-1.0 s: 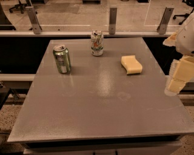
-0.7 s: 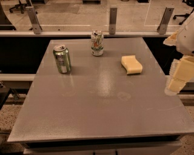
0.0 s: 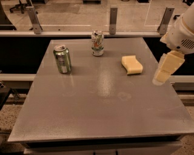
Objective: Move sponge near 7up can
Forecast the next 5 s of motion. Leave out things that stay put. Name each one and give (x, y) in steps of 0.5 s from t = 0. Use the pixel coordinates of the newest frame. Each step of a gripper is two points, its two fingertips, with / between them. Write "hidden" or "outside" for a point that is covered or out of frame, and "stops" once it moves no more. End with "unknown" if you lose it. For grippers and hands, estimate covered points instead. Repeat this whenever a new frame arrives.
yellow sponge: (132, 65) (132, 65) (132, 65) (132, 65) (132, 65) (131, 65) (130, 65) (126, 61) (122, 56) (119, 53) (117, 52)
robot gripper: (157, 83)/(162, 40) (147, 77)/(159, 42) (139, 74)/(152, 45) (131, 73)/(145, 49) (126, 75)/(140, 53) (126, 75)/(136, 58) (127, 72)/(132, 62) (125, 65)/(128, 59) (122, 59)/(124, 55) (119, 56)/(121, 52) (116, 55)/(119, 50)

